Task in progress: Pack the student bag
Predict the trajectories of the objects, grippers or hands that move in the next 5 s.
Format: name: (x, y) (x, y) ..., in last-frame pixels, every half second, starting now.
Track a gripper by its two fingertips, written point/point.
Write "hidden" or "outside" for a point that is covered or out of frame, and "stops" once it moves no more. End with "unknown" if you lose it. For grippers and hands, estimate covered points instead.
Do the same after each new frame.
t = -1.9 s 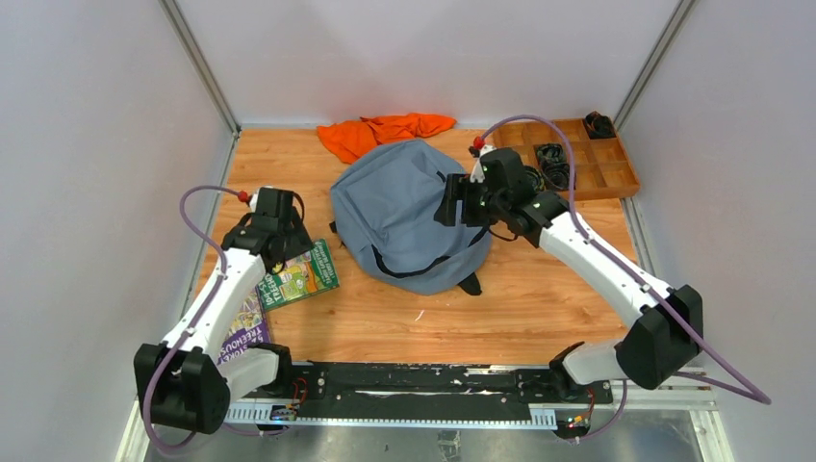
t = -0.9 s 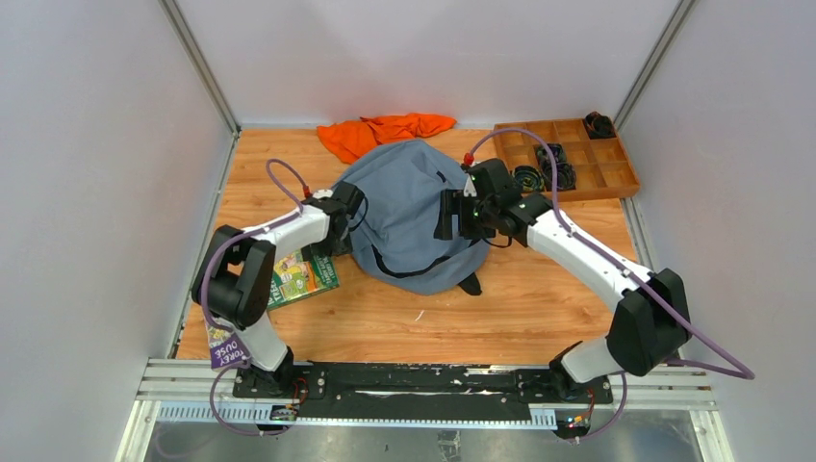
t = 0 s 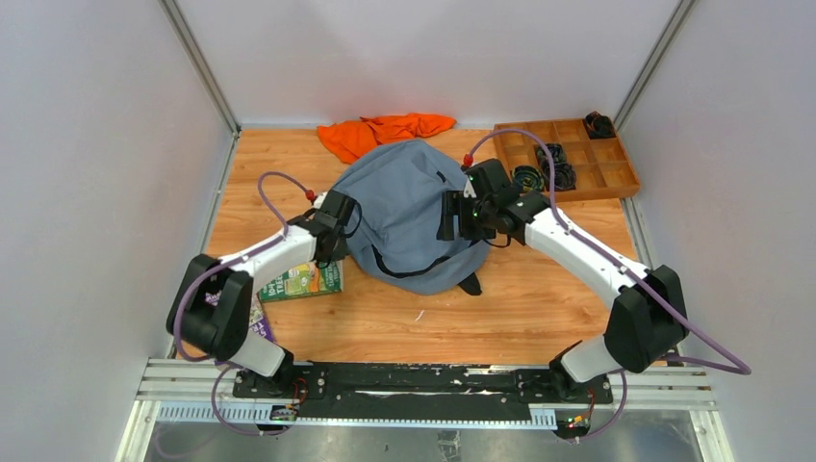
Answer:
green paperback book: (301, 277) (329, 278) (334, 274) (337, 273) (336, 274) (333, 275) (336, 272) (368, 244) (383, 220) (396, 195) (428, 190)
robot's left gripper: (336, 255)/(336, 255) (351, 265)/(352, 265) (347, 256)/(347, 256) (351, 261)/(352, 261) (354, 262)/(354, 262) (351, 263)/(356, 263) (329, 256)/(359, 255) (322, 240)/(354, 234) (336, 238)/(360, 224) (359, 231)/(370, 213) (373, 232)/(388, 220)
robot's right gripper: (438, 236)/(464, 235) (403, 214)/(433, 212) (381, 248)/(404, 255) (365, 246)/(384, 266) (347, 237)/(365, 259) (350, 251)/(356, 258) (350, 255)/(353, 259) (393, 222)/(395, 225) (413, 207)/(414, 209) (425, 187)/(426, 190) (459, 186)/(459, 189)

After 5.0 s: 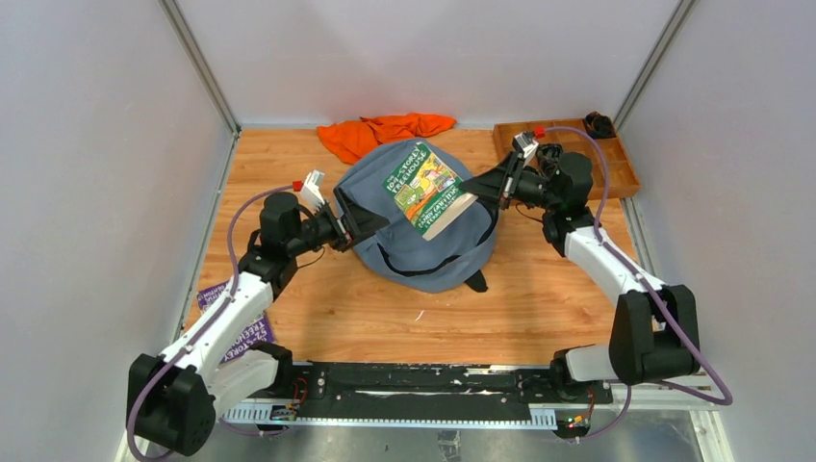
green paperback book: (430, 190) (406, 193) (388, 195) (381, 196) (374, 193) (421, 186) (500, 182) (537, 199) (536, 203) (522, 207) (494, 217)
robot's left gripper: (373, 233)/(388, 220) (380, 213)/(386, 197) (383, 195)/(383, 192) (378, 199)/(379, 195) (373, 195)/(374, 190) (371, 193)/(372, 187) (402, 202)/(429, 203) (434, 248)/(456, 268) (442, 257)/(445, 260) (417, 190)/(417, 190) (415, 173)/(416, 173)
robot's right gripper: (459, 185)/(459, 188) (440, 188)/(439, 191) (427, 198)/(427, 210) (422, 211)/(428, 225) (391, 211)/(394, 224) (390, 205)/(390, 209) (516, 194)/(518, 199) (539, 211)/(542, 218) (538, 214)/(541, 220) (529, 222)/(533, 226) (488, 249)/(491, 252)

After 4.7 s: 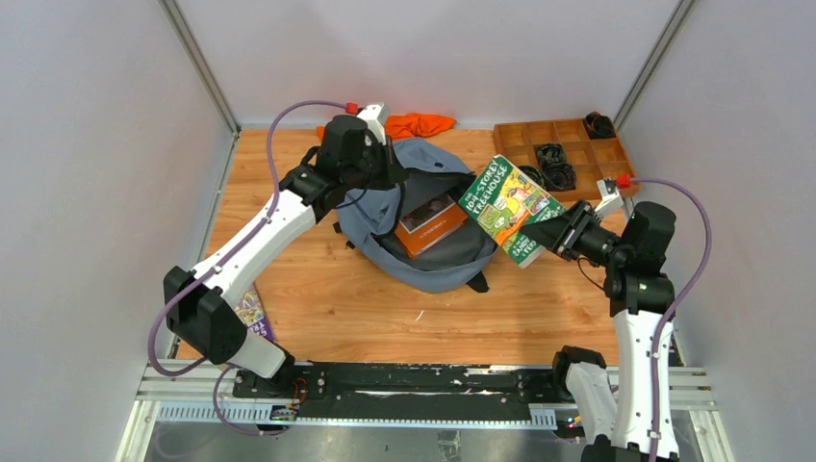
green paperback book: (513, 211) (479, 222) (449, 226) (434, 221) (420, 217) (415, 214) (417, 217) hidden hidden hidden hidden
robot's left gripper: (408, 173)/(408, 173) (413, 166)/(414, 166) (415, 170)/(415, 170) (415, 171)/(415, 171) (412, 175)/(412, 175) (410, 180)/(410, 180) (409, 182)/(409, 182) (332, 199)/(371, 196) (243, 280)/(276, 261) (227, 301)/(251, 273) (230, 308)/(249, 278)
robot's right gripper: (522, 228)/(525, 230) (474, 257)/(478, 261) (456, 233)/(459, 239) (440, 221)/(443, 226) (419, 216)/(423, 221) (407, 203)/(422, 225) (425, 219)/(448, 236) (487, 263)/(520, 276) (490, 254)/(527, 263) (481, 251)/(517, 260) (473, 247)/(507, 255)

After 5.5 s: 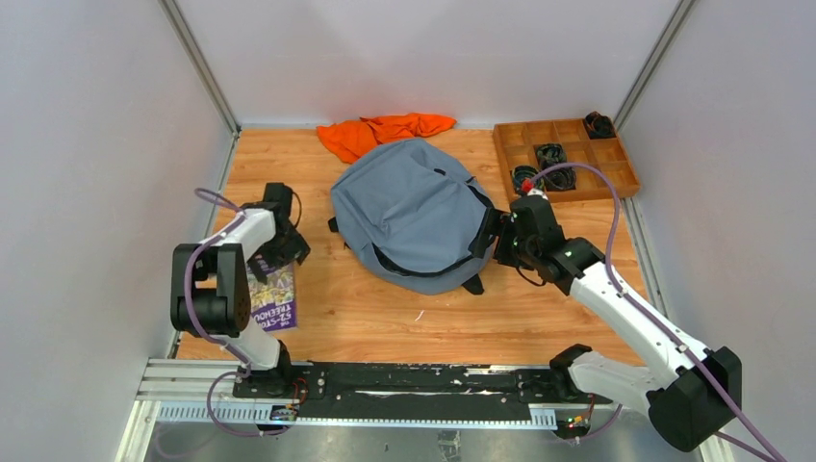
purple paperback book: (270, 295) (311, 266) (311, 265) (313, 267) (320, 265) (319, 257) (300, 223) (343, 207) (363, 212) (383, 231) (443, 194)
robot's left gripper: (271, 282)/(300, 264) (324, 226)/(354, 212) (276, 259)/(301, 239) (288, 276)/(305, 259) (290, 273)/(310, 256) (301, 259)/(302, 258) (274, 210)/(275, 210) (321, 192)/(321, 192) (345, 197)/(345, 197) (355, 201)/(370, 201) (357, 204)/(374, 193)
robot's right gripper: (471, 246)/(505, 254) (472, 245)/(505, 254) (472, 246)/(506, 254) (470, 245)/(504, 253) (466, 248)/(499, 255) (467, 247)/(499, 254) (457, 224)/(490, 225) (404, 214)/(418, 216) (388, 211)/(395, 216) (405, 219)/(407, 219) (467, 193)/(469, 196)

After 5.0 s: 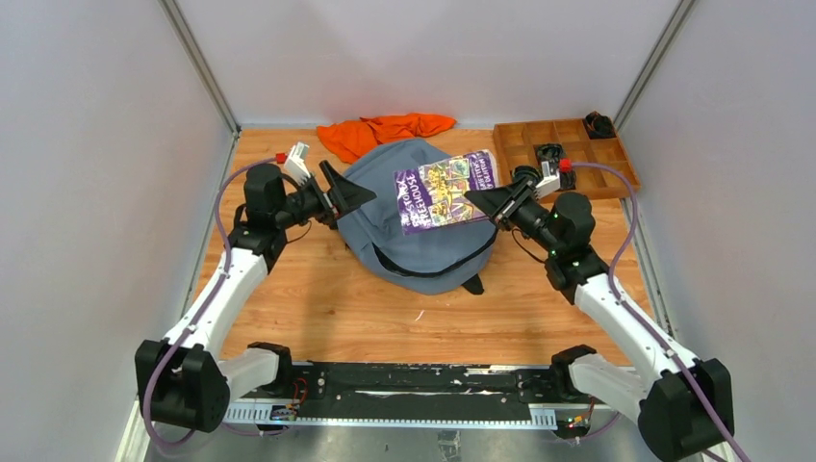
purple paperback book: (446, 191) (417, 177) (414, 183) (417, 193) (422, 202) (517, 187) (576, 201) (582, 207) (552, 211) (491, 220) (441, 227)
robot's left gripper: (358, 205)/(374, 193) (381, 208)/(393, 193) (388, 194)/(390, 191) (396, 205)/(397, 203) (395, 208)/(396, 208) (403, 213)/(414, 215) (435, 246)/(456, 271) (447, 245)/(456, 256) (431, 204)/(432, 204) (417, 170)/(417, 170) (415, 170)/(415, 170)
robot's right gripper: (467, 193)/(469, 196) (441, 178)/(441, 181) (432, 183)/(431, 198) (441, 209)/(438, 216) (442, 213)/(442, 215) (515, 200)/(517, 204) (576, 222)/(581, 228) (576, 222)/(580, 227) (553, 222)/(557, 227) (488, 239)/(491, 243) (445, 231)/(448, 235)

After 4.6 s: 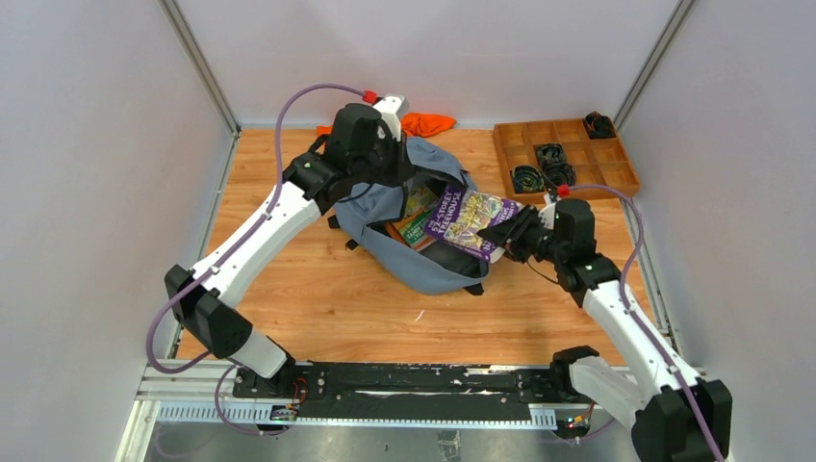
purple paperback book: (473, 222) (430, 228) (427, 217) (422, 221) (422, 221) (422, 223) hidden hidden hidden hidden hidden
robot's left gripper: (415, 170)/(415, 170) (415, 171)/(415, 171) (420, 180)/(420, 180) (418, 181)/(419, 181) (417, 183)/(417, 183) (448, 220)/(451, 221) (385, 180)/(415, 187) (337, 224)/(366, 218) (344, 236)/(369, 226) (347, 241)/(372, 230) (348, 241)/(373, 231)
robot's right gripper: (479, 233)/(482, 237) (435, 235)/(438, 239) (423, 212)/(427, 216) (402, 207)/(423, 224) (422, 223)/(450, 236) (473, 229)/(504, 237) (449, 246)/(471, 245) (393, 243)/(403, 241) (392, 251)/(403, 250) (381, 256)/(390, 257) (381, 246)/(386, 247)

